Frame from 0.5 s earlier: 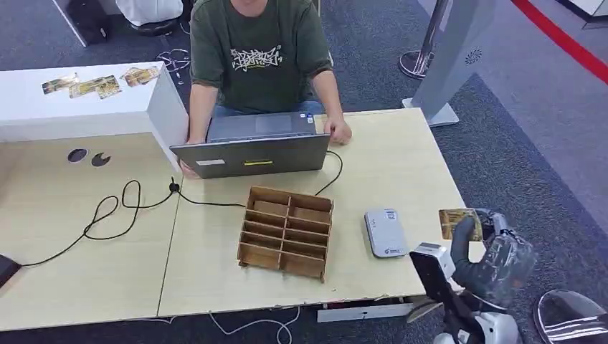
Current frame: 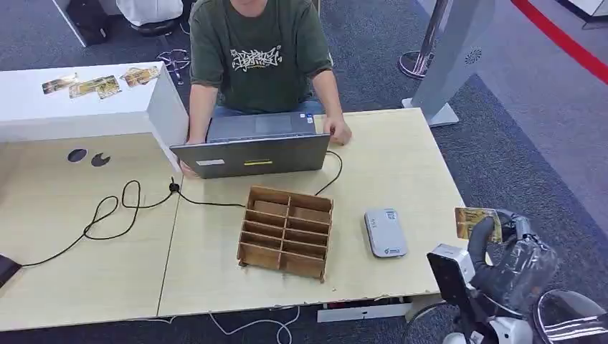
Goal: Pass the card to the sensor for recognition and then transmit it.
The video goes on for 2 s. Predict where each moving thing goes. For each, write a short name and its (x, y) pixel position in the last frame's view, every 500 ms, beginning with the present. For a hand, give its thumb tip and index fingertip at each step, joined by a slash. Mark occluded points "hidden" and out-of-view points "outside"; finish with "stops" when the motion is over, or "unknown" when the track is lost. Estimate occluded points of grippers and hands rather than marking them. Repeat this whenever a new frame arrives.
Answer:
gold card: (478, 225) (465, 186) (415, 127) (385, 91) hidden
robot hand: (487, 221)/(495, 214) (471, 182)/(480, 177) (417, 122)/(425, 115) (374, 68)/(382, 59) (359, 41)/(366, 31)
human hand on the right: (327, 132)/(333, 141) (327, 132)/(333, 141) (343, 111)/(356, 114) (353, 82)/(368, 85) (354, 59)/(365, 67)

